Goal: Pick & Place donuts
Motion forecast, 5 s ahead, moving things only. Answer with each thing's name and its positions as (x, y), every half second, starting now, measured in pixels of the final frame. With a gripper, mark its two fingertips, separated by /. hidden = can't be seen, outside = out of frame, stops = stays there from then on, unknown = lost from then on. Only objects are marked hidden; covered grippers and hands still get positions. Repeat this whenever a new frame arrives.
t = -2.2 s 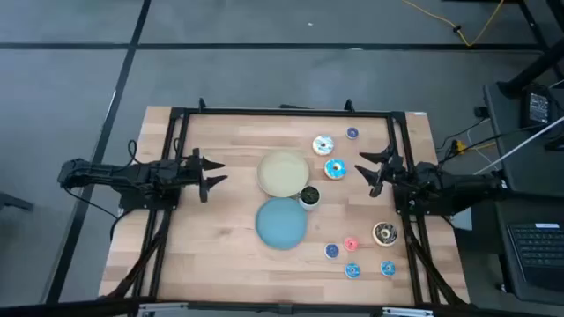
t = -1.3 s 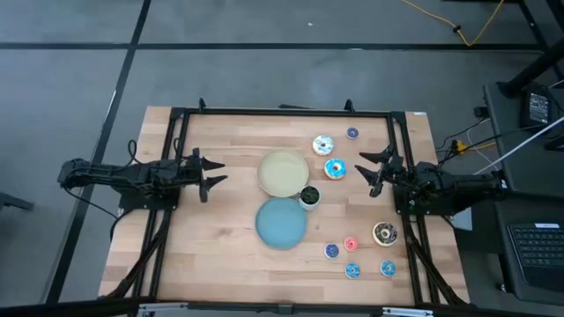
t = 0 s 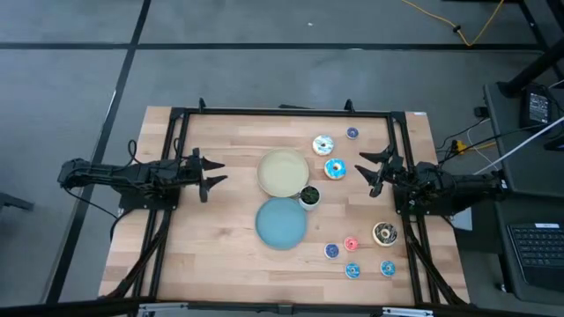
robot's right gripper: (355, 165)/(359, 154) (355, 165)/(359, 154) (355, 165)/(359, 154) (360, 157)/(364, 146) (365, 139)/(371, 128) (364, 119)/(372, 106) (347, 105)/(359, 94) (345, 89)/(359, 81) (341, 92)/(356, 88) (339, 100)/(352, 97) (352, 97)/(365, 96)

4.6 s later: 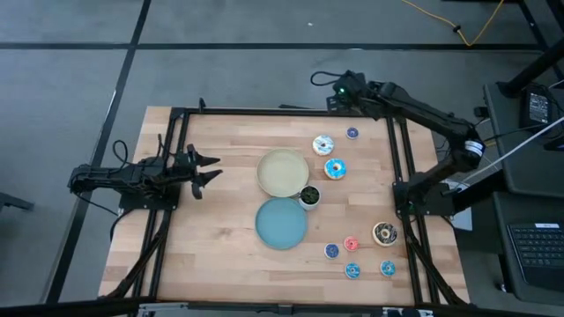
robot's right gripper: (343, 100)/(356, 98) (355, 96)/(368, 95) (356, 105)/(369, 103) (350, 123)/(362, 122) (343, 130)/(354, 129) (344, 130)/(355, 126) (343, 137)/(353, 132) (343, 139)/(353, 134) (346, 137)/(351, 135) (348, 136)/(350, 135) (349, 132)/(351, 131)

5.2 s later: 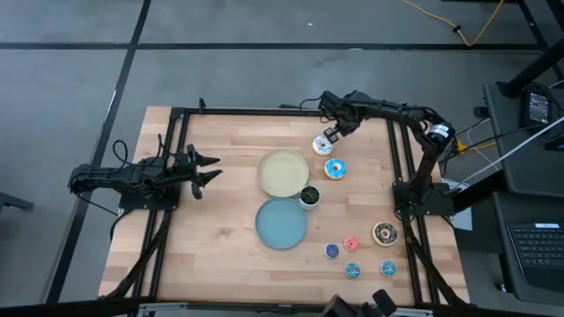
robot's right gripper: (347, 130)/(348, 129) (334, 124)/(335, 123) (326, 121)/(328, 119) (330, 114)/(331, 113) (331, 119)/(333, 118) (323, 127)/(324, 126) (316, 148)/(317, 146) (315, 173)/(316, 171) (315, 195)/(315, 193) (303, 205)/(304, 203) (291, 212)/(292, 210)

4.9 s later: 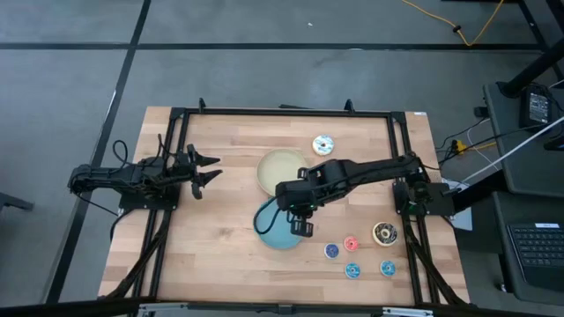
robot's right gripper: (294, 211)/(294, 209) (281, 217)/(281, 215) (273, 216)/(274, 214) (269, 219)/(270, 217) (267, 223)/(267, 221) (265, 225)/(266, 224) (266, 227)/(266, 223) (266, 230)/(267, 220) (263, 228)/(264, 218) (262, 221)/(263, 211) (262, 216)/(263, 206)

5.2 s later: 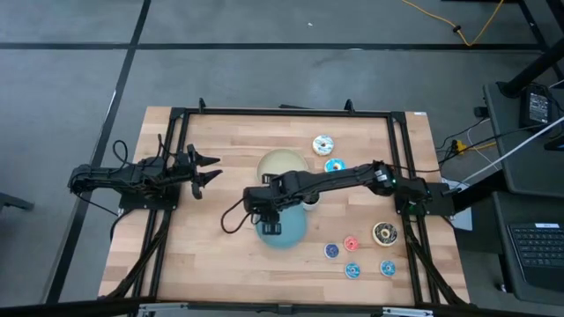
robot's right gripper: (264, 213)/(264, 203) (289, 194)/(291, 183) (315, 175)/(321, 166) (336, 173)/(344, 167) (351, 176)/(359, 171) (356, 186)/(363, 181) (353, 200)/(360, 195) (351, 214)/(359, 209) (354, 223)/(362, 219) (353, 237)/(362, 232) (352, 244)/(360, 239)

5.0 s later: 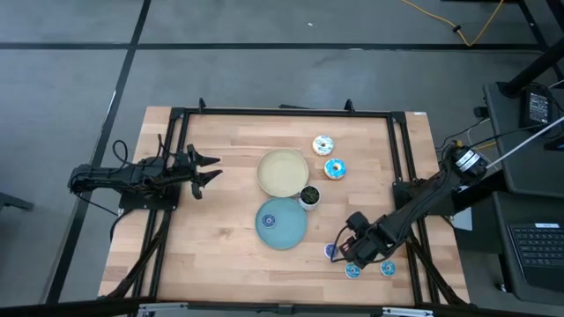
robot's right gripper: (352, 244)/(360, 239) (353, 242)/(361, 237) (352, 243)/(358, 238) (354, 242)/(356, 240) (355, 242)/(356, 241) (355, 243)/(355, 242) (356, 244)/(357, 243) (358, 246)/(358, 245) (362, 244)/(363, 243) (362, 236)/(362, 235) (344, 231)/(344, 230)

